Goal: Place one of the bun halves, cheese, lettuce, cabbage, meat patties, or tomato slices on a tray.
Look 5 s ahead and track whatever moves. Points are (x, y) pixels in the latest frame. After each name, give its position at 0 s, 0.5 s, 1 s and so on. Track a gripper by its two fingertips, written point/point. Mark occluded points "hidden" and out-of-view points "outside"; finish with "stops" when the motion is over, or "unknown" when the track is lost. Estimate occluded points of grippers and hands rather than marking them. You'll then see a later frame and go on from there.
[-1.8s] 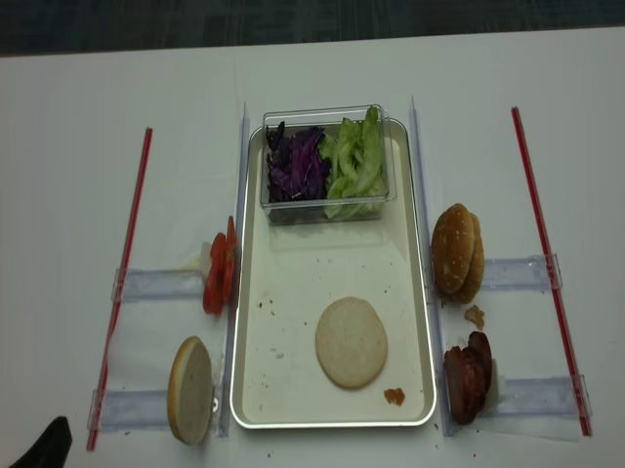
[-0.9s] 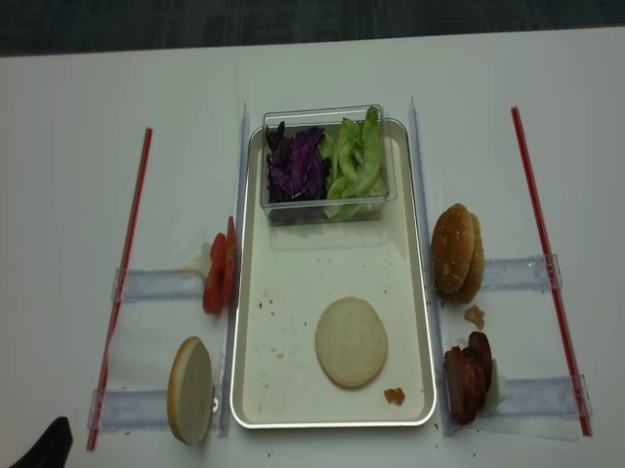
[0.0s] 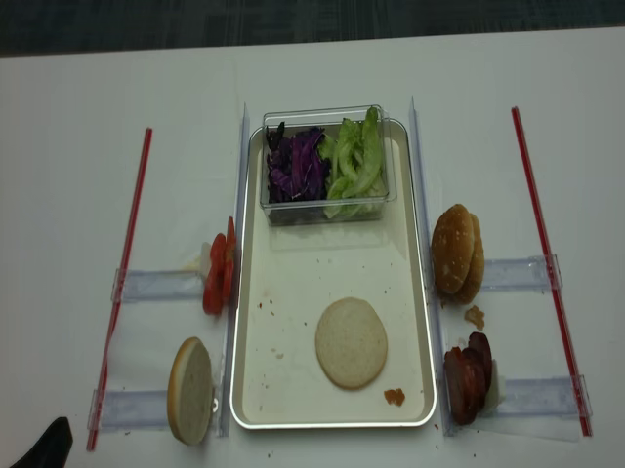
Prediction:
right gripper: outside outside outside outside outside (586, 194)/(623, 198) (560, 150)/(602, 151) (533, 104)/(580, 103) (513, 66)/(561, 65) (502, 63)/(549, 61) (493, 60)/(534, 58)

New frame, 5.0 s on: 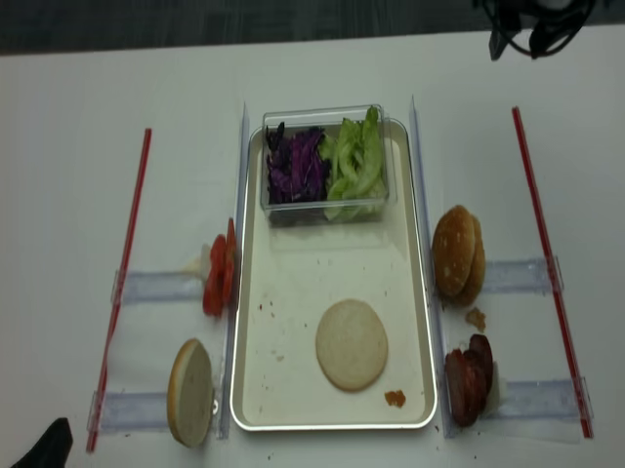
green lettuce leaf: (363, 161) (363, 161) (363, 161) (363, 161) (363, 161) (363, 161) (363, 161) (363, 163) (363, 159) (360, 147) (358, 131)
right gripper: (493, 60)/(534, 58) (458, 67)/(494, 64) (400, 67)/(434, 64) (358, 99)/(391, 95) (351, 127)/(383, 123) (346, 154)/(376, 151) (352, 161)/(380, 157) (360, 171)/(376, 167) (365, 165)/(370, 164) (362, 146)/(366, 146) (357, 128)/(362, 128)

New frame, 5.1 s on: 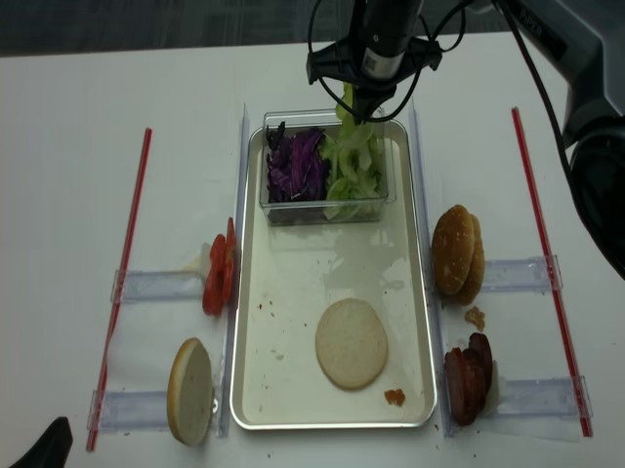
green lettuce leaf: (357, 128) (358, 160) (358, 192) (359, 240) (356, 301) (350, 331) (348, 341) (347, 355) (348, 360) (350, 364) (350, 365)
right gripper: (356, 124)/(361, 124) (358, 159)/(364, 159) (360, 195)/(366, 194) (363, 245)/(368, 243) (361, 305)/(366, 303) (353, 333)/(359, 331) (354, 341)/(360, 339) (358, 349)/(364, 347) (355, 347)/(361, 345) (355, 357)/(364, 353) (338, 366)/(372, 343)

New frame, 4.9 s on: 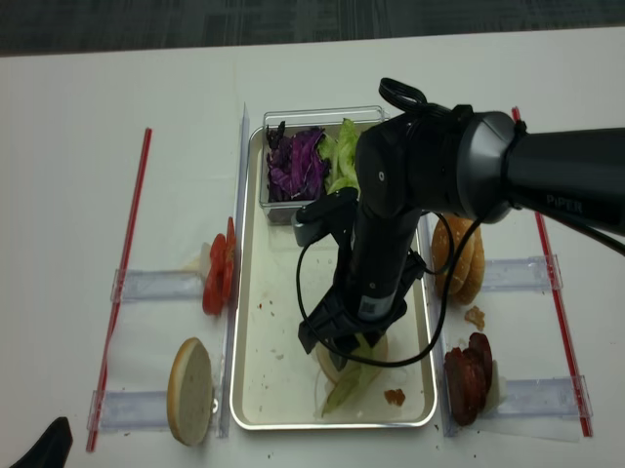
green lettuce leaf: (351, 366) (349, 360) (348, 354) stops
right gripper: (339, 371)/(372, 347) (336, 345)/(370, 321) (334, 318)/(369, 294) (341, 275)/(378, 254) (389, 200)/(427, 190) (443, 166)/(483, 163) (491, 142)/(533, 143) (534, 133)/(576, 137) (548, 149)/(593, 152) (564, 177)/(610, 179) (582, 237)/(623, 241)

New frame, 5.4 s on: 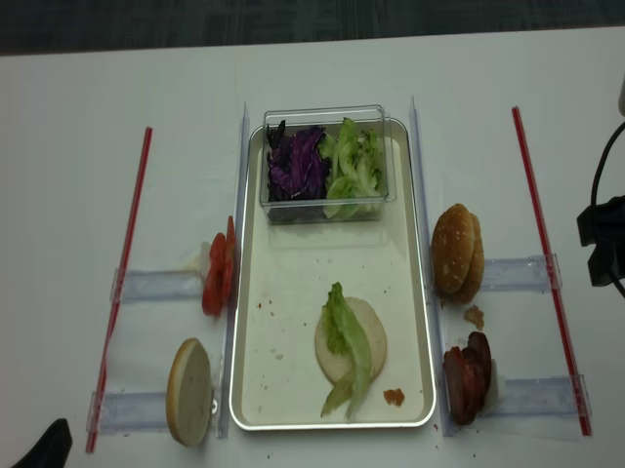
right gripper: (595, 286)/(623, 290) (601, 362)/(623, 367) (607, 411)/(623, 417) outside outside outside outside outside outside outside outside

